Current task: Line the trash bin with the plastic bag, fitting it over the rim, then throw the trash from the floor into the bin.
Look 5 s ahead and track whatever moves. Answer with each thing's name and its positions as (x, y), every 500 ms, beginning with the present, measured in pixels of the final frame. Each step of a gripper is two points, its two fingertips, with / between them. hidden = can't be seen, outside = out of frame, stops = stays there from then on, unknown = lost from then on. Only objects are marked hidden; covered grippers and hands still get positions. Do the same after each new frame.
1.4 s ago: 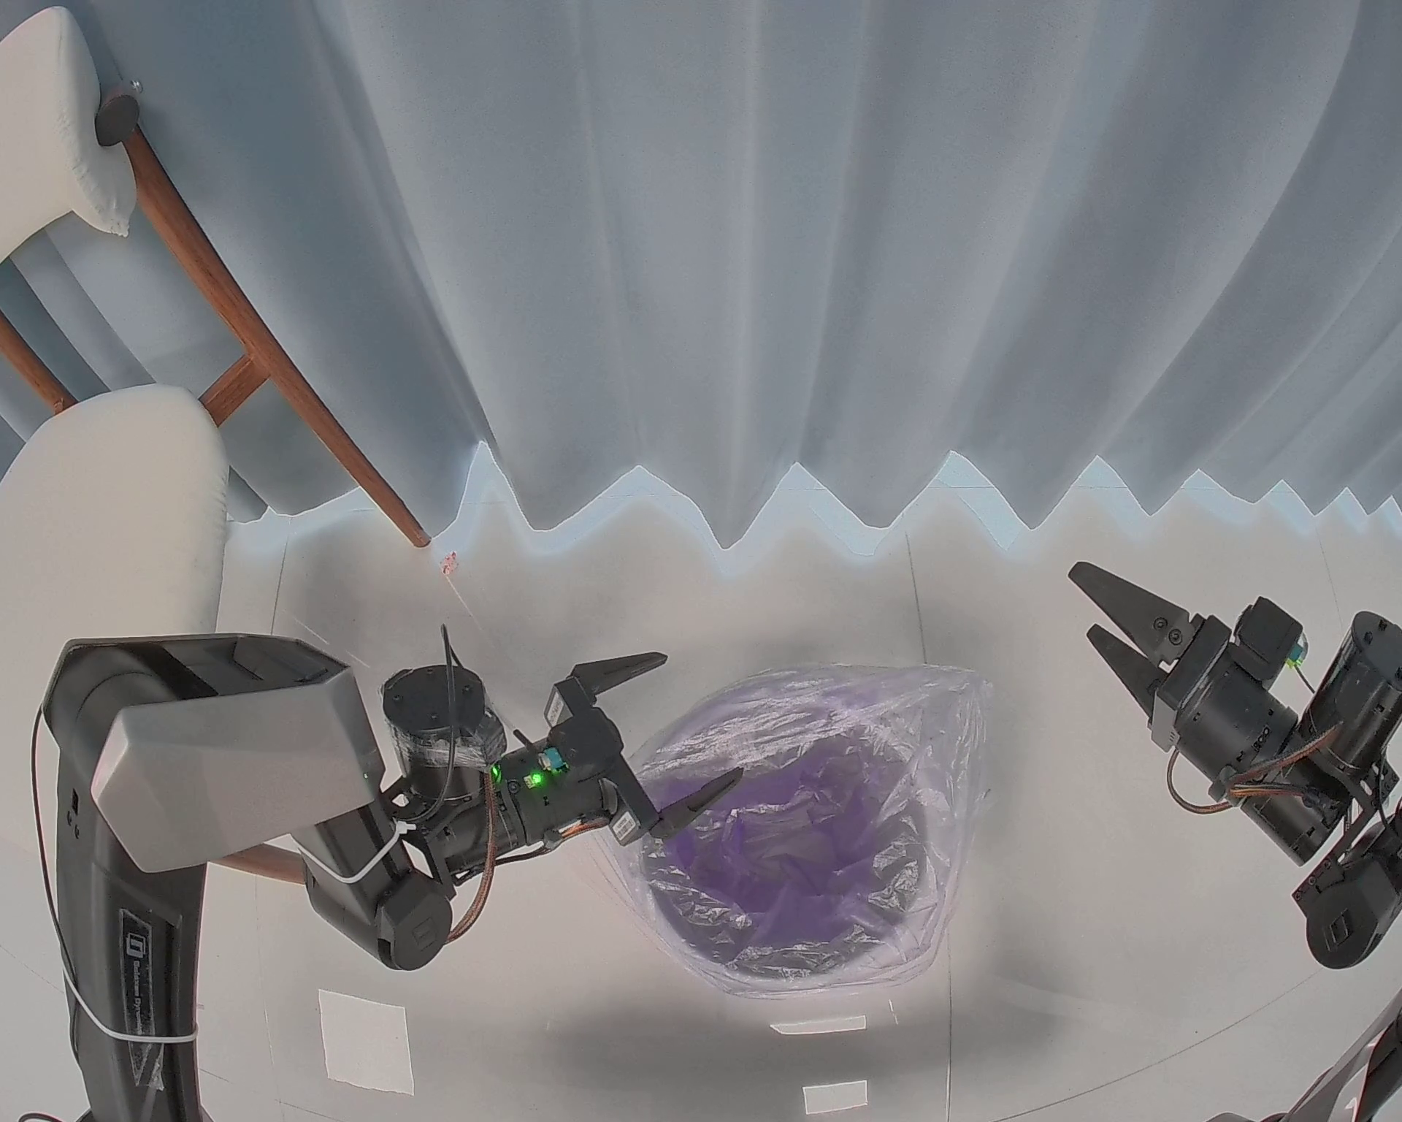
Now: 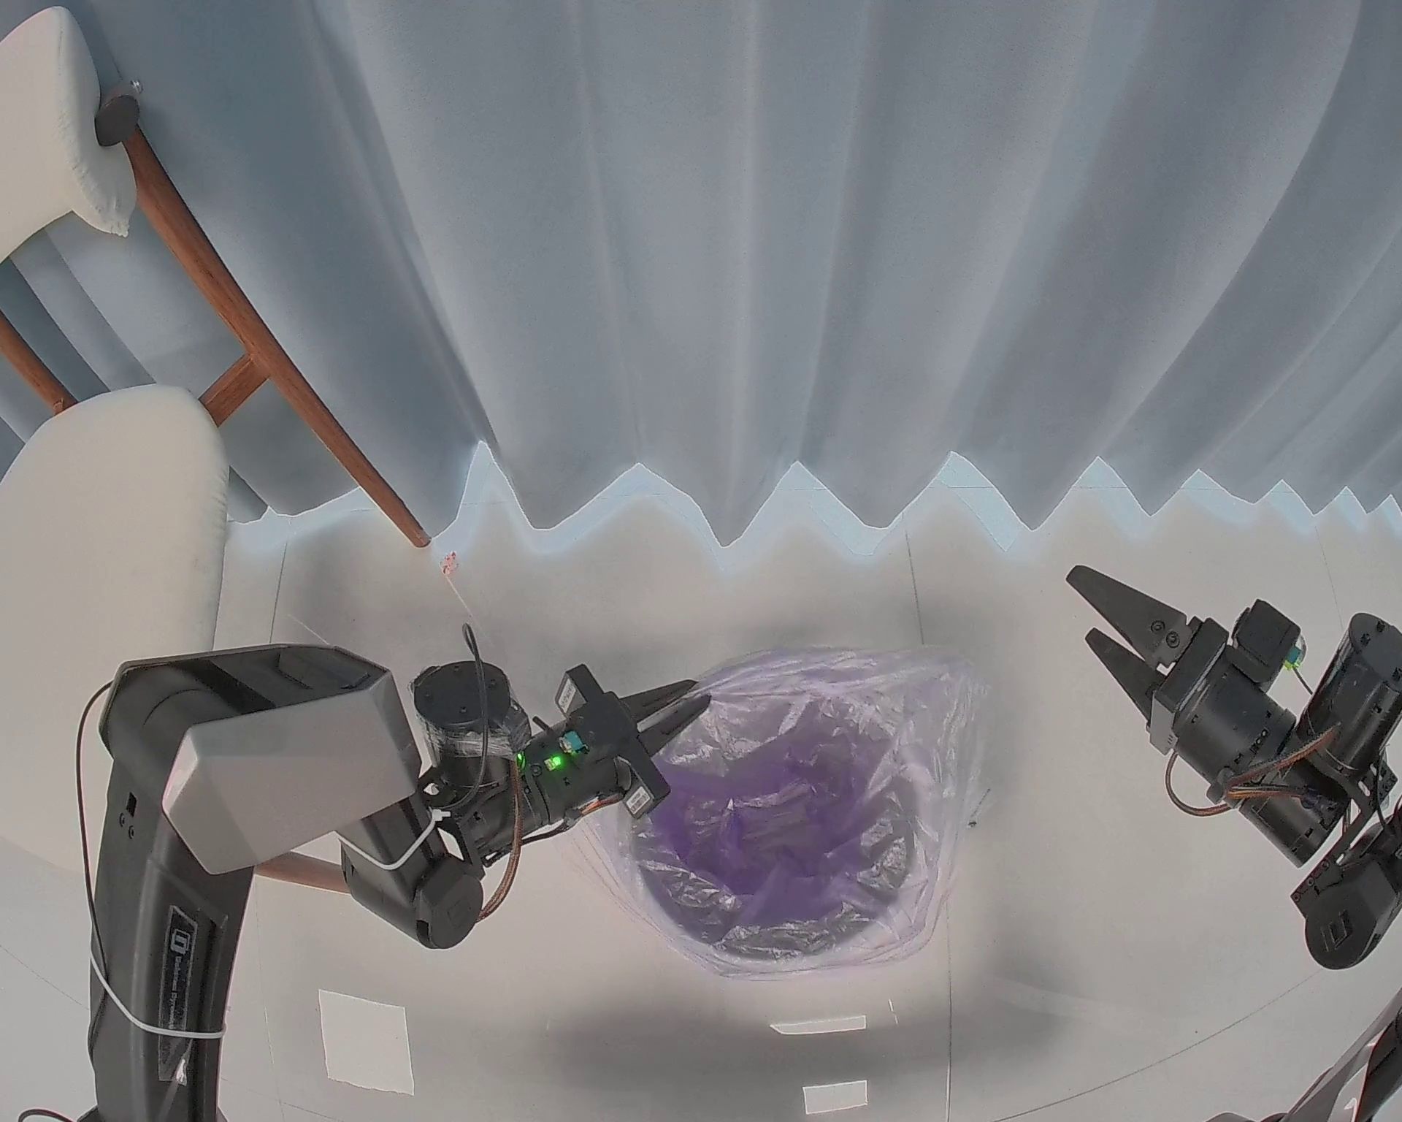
robot's left gripper: (692, 684)/(701, 696) (681, 650)/(685, 654) (664, 595)/(668, 594) (678, 593)/(681, 591) (672, 649)/(674, 645) (599, 660)/(648, 600) (483, 443)/(537, 364) (456, 301)/(468, 190) (239, 178)/(147, 53) (219, 279)/(109, 149) (203, 326)/(65, 193)
robot's right gripper: (1076, 583)/(1093, 644) (1076, 585)/(1093, 645) (1075, 587)/(1092, 647) (1062, 602)/(1081, 660) (1047, 629)/(1073, 682) (1040, 650)/(1070, 696) (1015, 699)/(1075, 700) (982, 773)/(1057, 735) (833, 782)/(919, 716) (833, 742)/(855, 727) (877, 654)/(881, 654)

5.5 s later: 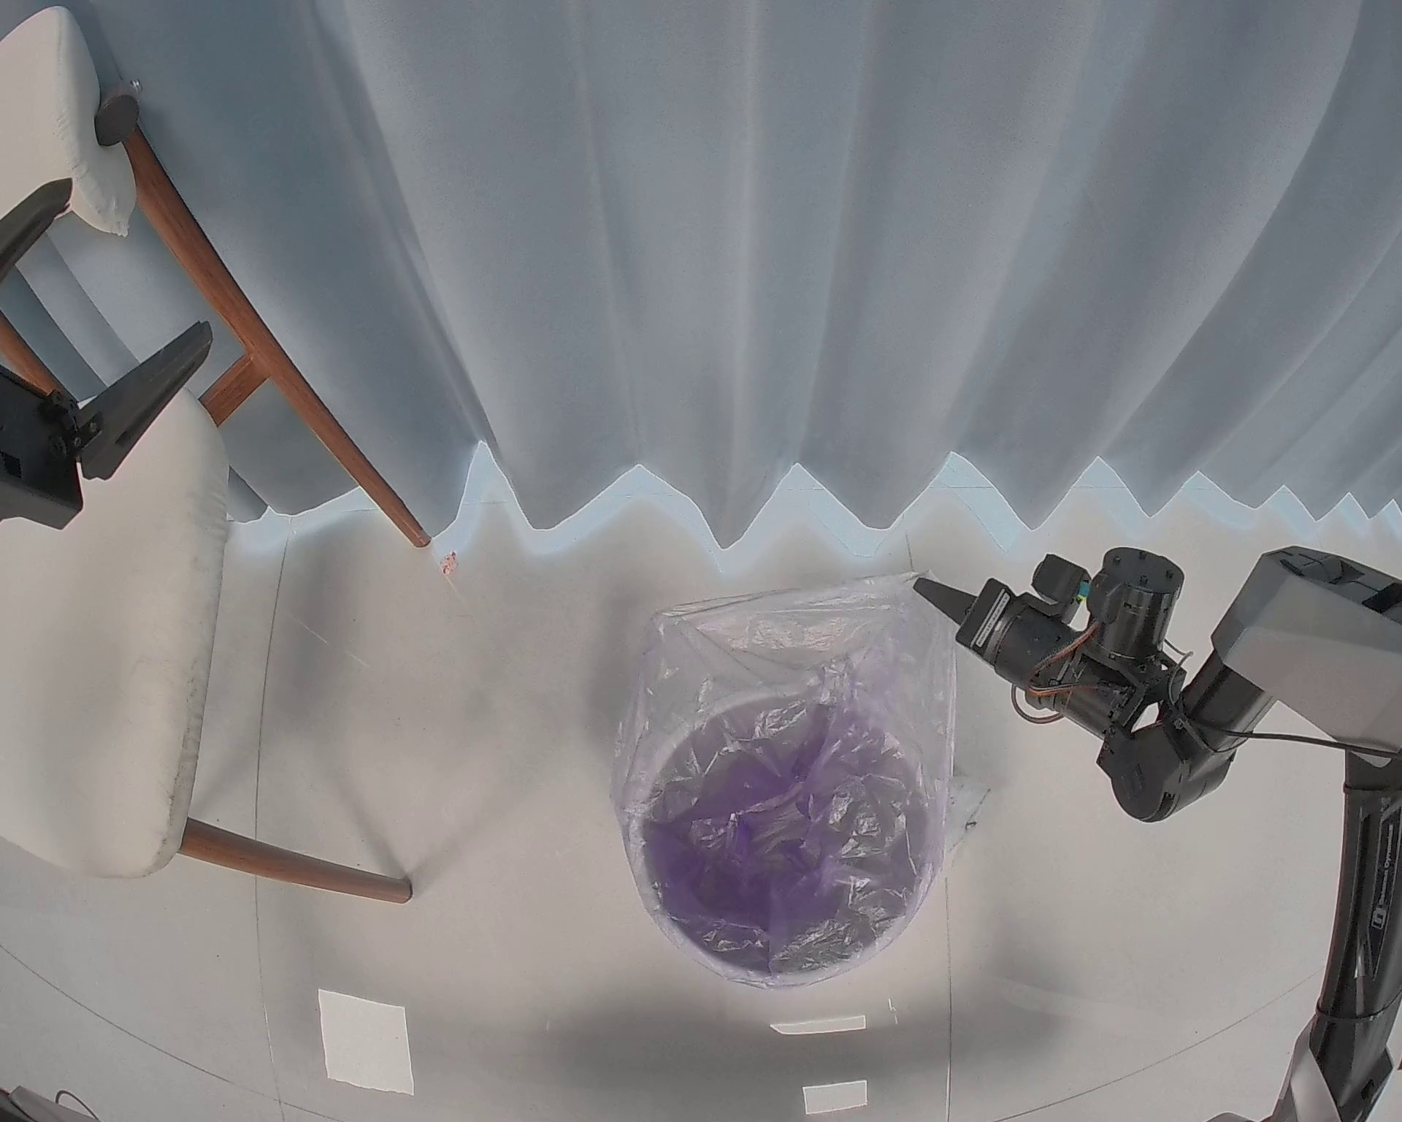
purple plastic bag: (786, 778) (789, 800) (786, 804) (784, 809) (784, 801) (786, 742) (787, 726) (788, 725) (789, 723) (797, 725) (802, 727)
robot's left gripper: (192, 323)/(50, 193) (184, 319)/(40, 190) (172, 312)/(23, 185) (139, 289)/(10, 172) (123, 250)/(20, 139) (120, 223)/(37, 118) (113, 225)/(31, 120) stops
robot's right gripper: (922, 590)/(924, 592) (930, 658)/(933, 660) (934, 700)/(937, 701) (948, 649)/(977, 702) (911, 650)/(959, 724) (847, 814)/(966, 802) (836, 802)/(954, 751) (842, 768)/(949, 721) (899, 723)/(906, 721) (996, 729)/(1003, 727) (1007, 760)/(1013, 759)

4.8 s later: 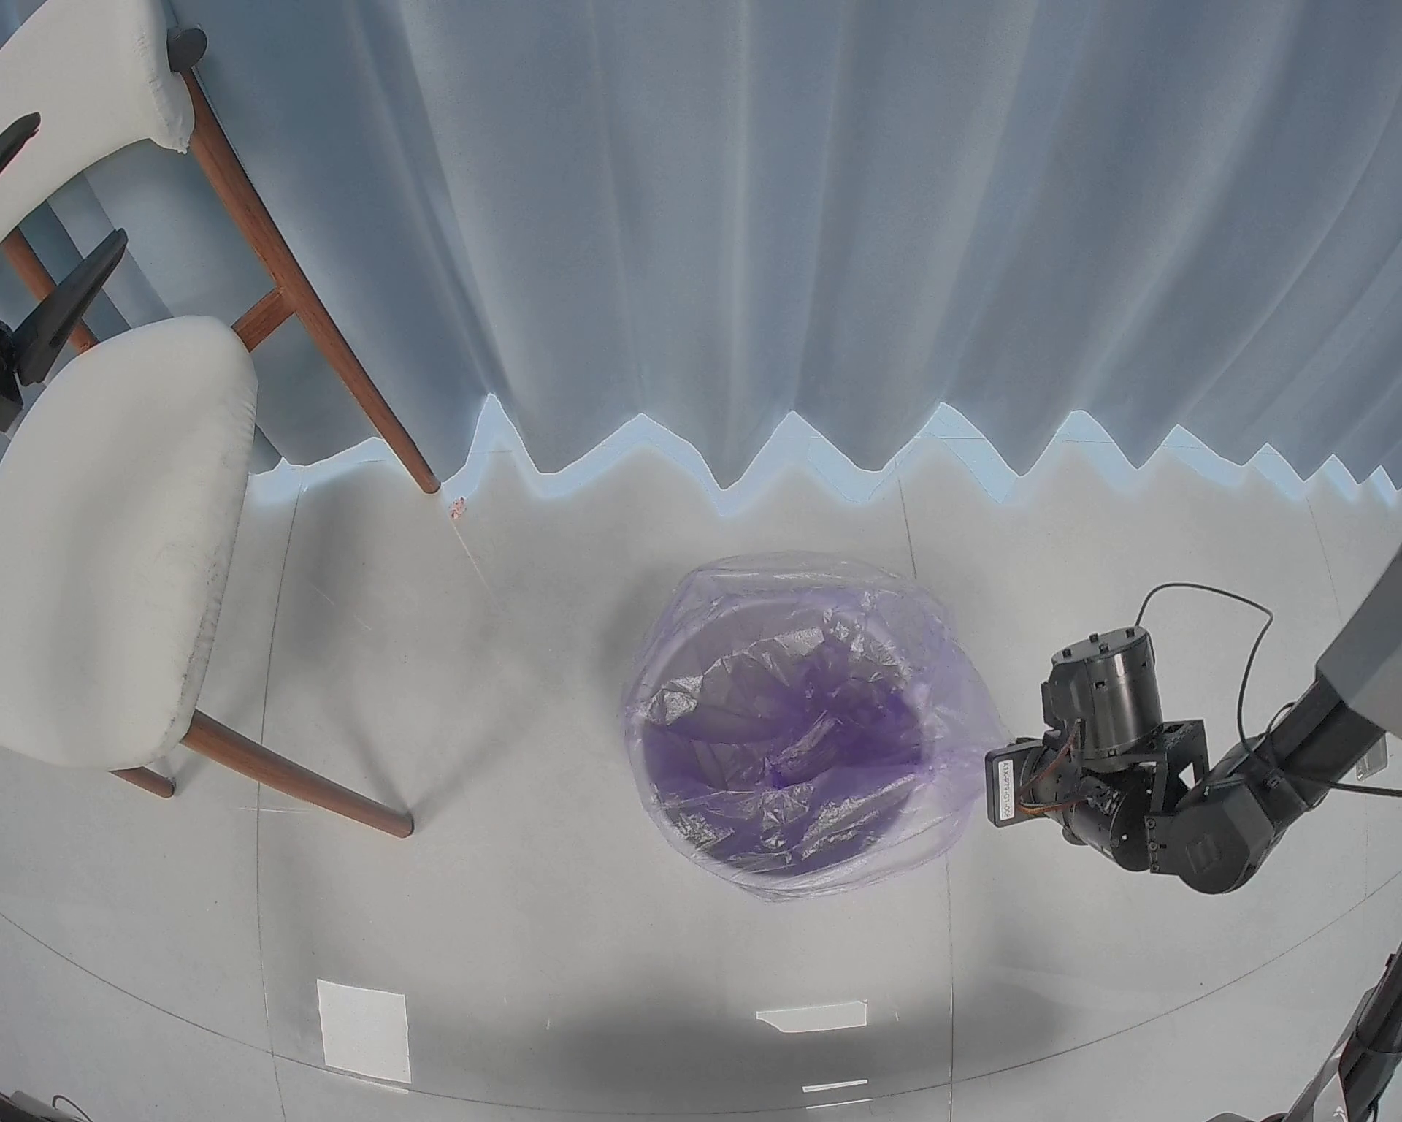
purple plastic bag: (802, 725) (803, 729) (803, 733) (804, 736) (806, 747) (782, 758) stops
robot's right gripper: (1017, 752)/(1023, 750) (985, 794)/(991, 793) (963, 800)/(969, 800) (975, 687)/(980, 687) (990, 729)/(995, 729) (954, 764)/(959, 764) (946, 792)/(950, 793) (916, 798)/(973, 808) (915, 780)/(989, 804) (936, 722)/(1009, 763) (943, 717)/(1014, 748)

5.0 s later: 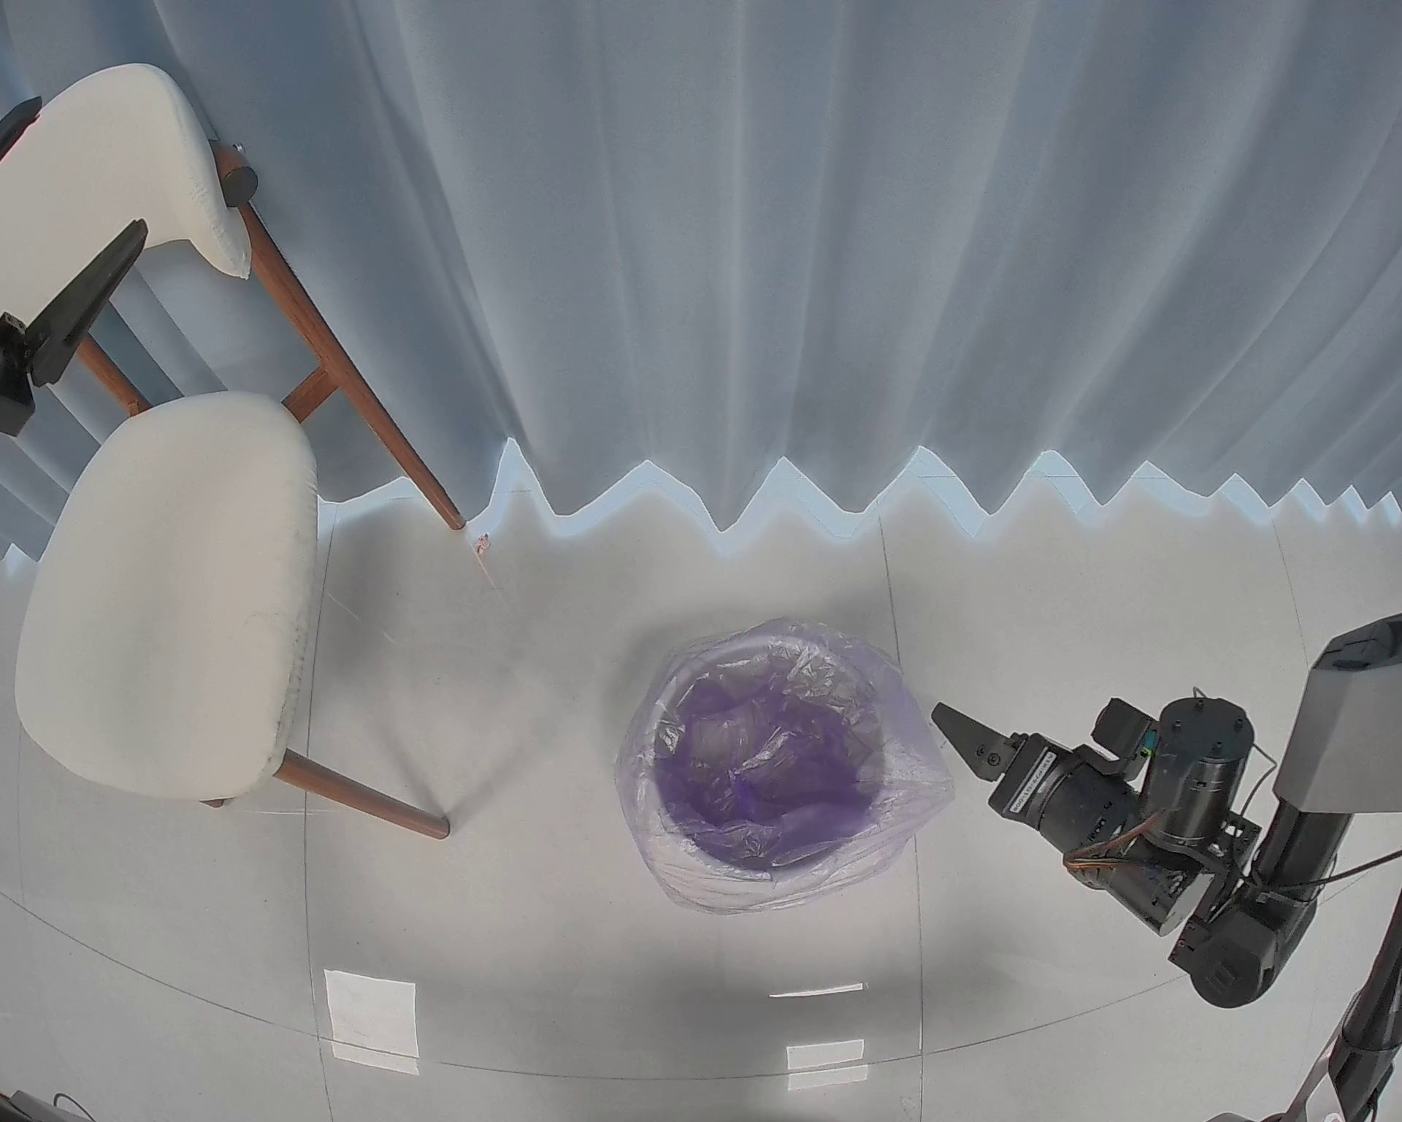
robot's left gripper: (130, 221)/(23, 109) (170, 245)/(32, 119) (171, 246)/(30, 119) (168, 245)/(28, 119) (167, 244)/(26, 118) (166, 244)/(25, 118) (166, 242)/(25, 116) (224, 290)/(109, 161) (242, 275)/(138, 151) (243, 254)/(139, 129) (232, 245)/(133, 124)
robot's right gripper: (943, 717)/(1014, 748) (950, 740)/(1045, 728) (947, 718)/(1044, 709) (946, 718)/(1043, 709) (945, 718)/(1042, 709) (947, 723)/(1045, 714) (956, 716)/(1058, 718) (959, 755)/(1054, 753) (990, 728)/(1080, 740) (907, 880)/(1003, 865) (878, 836)/(957, 857)

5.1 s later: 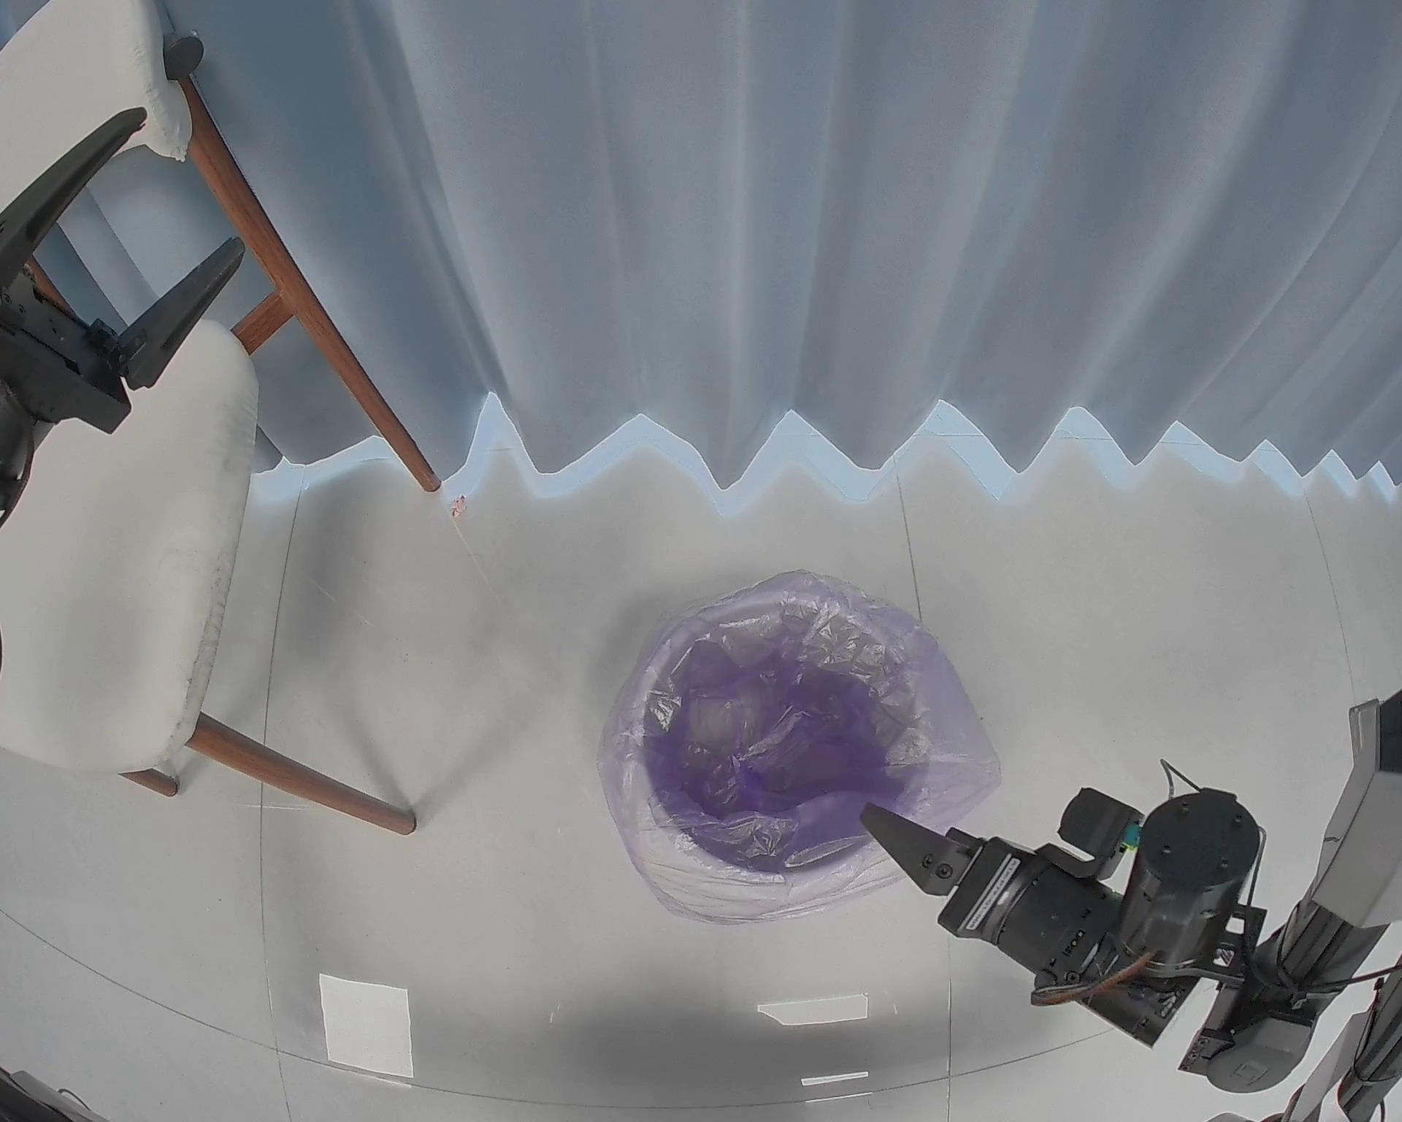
purple plastic bag: (789, 749) (789, 749) (784, 733) (779, 716) (705, 710) (692, 694) (678, 678) (670, 663) (668, 660) (668, 669) (667, 716)
crumpled white tissue: hidden hidden hidden (946, 690) (894, 686) hidden hidden hidden hidden (908, 668) (859, 634)
robot's left gripper: (226, 238)/(127, 118) (189, 206)/(86, 90) (159, 184)/(64, 76) (150, 171)/(58, 65) (136, 160)/(47, 58) (120, 146)/(27, 47) (122, 142)/(28, 43) (123, 143)/(27, 43) (123, 145)/(26, 45) (122, 145)/(26, 45) (123, 205)/(23, 99)
robot's right gripper: (873, 817)/(953, 843) (878, 761)/(973, 803) (1033, 650)/(1115, 695) (964, 675)/(1053, 689) (935, 683)/(1022, 694) (849, 716)/(938, 712) (806, 716)/(893, 712) (785, 697)/(870, 695) (841, 693)/(854, 694) (945, 690)/(958, 692) (928, 596)/(943, 597)

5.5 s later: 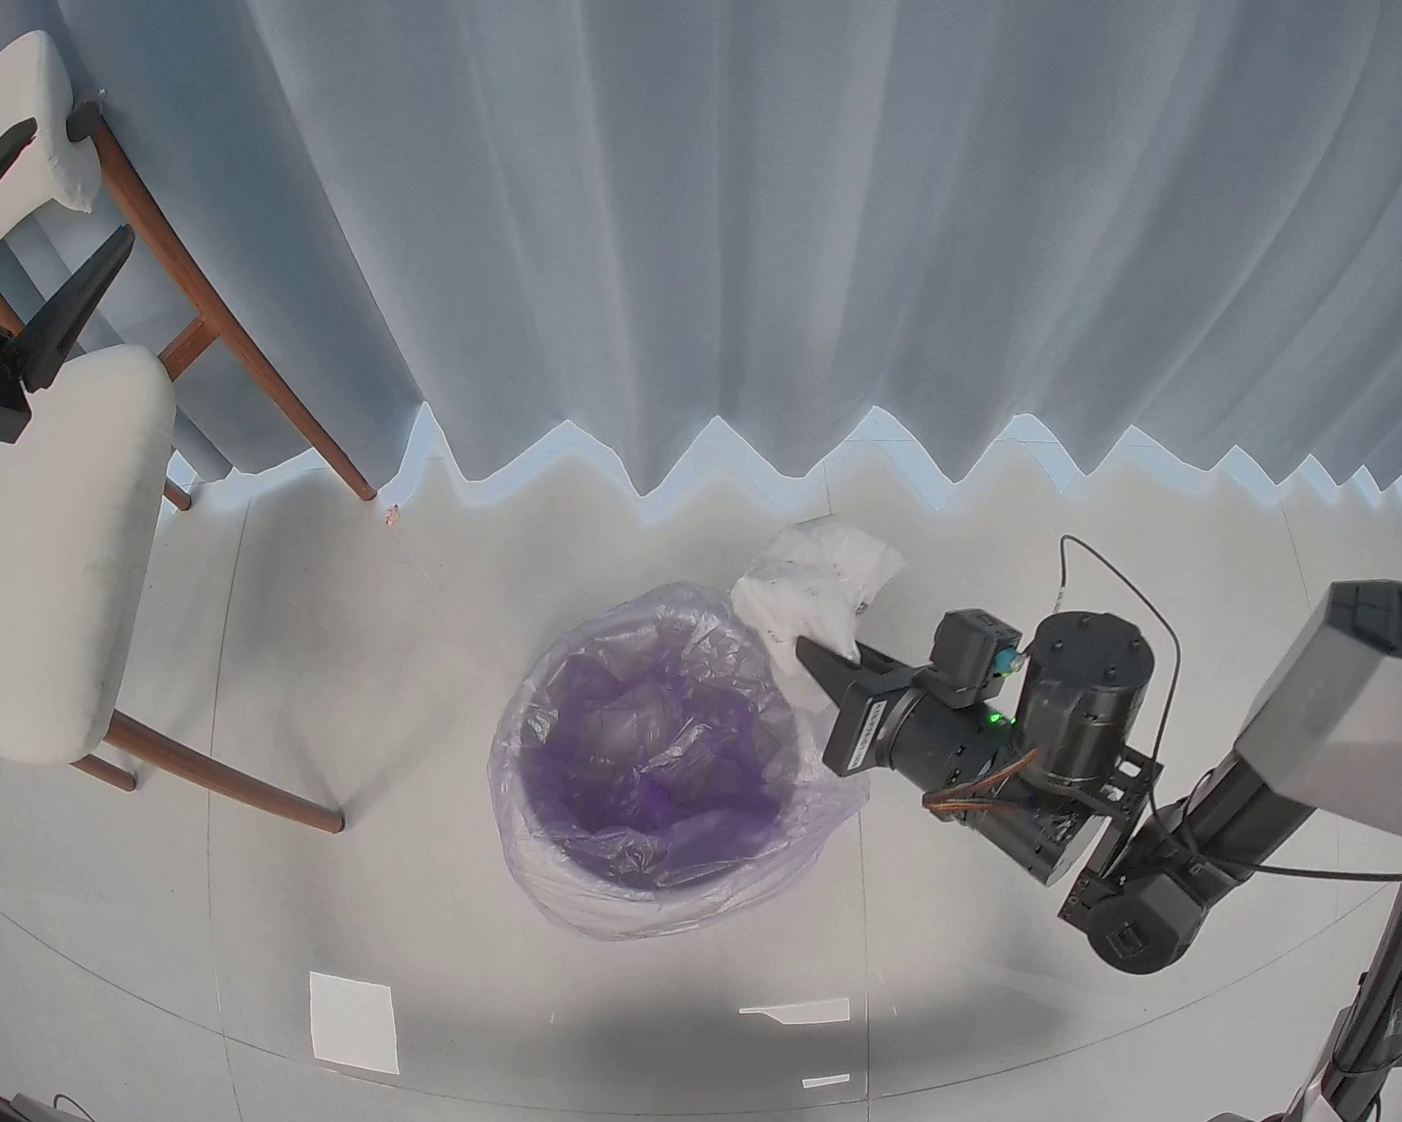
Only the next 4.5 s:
purple plastic bag: (666, 763) (727, 774) stops
crumpled white tissue: (810, 600) (751, 660) (767, 690) (743, 756) (750, 769) stops
robot's left gripper: (115, 227)/(18, 131) (108, 220)/(3, 128) (110, 218)/outside (117, 218)/outside (116, 218)/outside (37, 231)/outside outside (61, 1001)/outside (36, 904)/(111, 945) (61, 939)/(158, 990)
robot's right gripper: (804, 652)/(821, 649) (751, 707)/(767, 703) (764, 741)/(779, 737) (723, 797)/(807, 773) (740, 700)/(845, 681) (1028, 504)/(1131, 519) (1346, 638)/outside (1361, 877)/outside (1367, 893)/outside (1356, 907)/outside

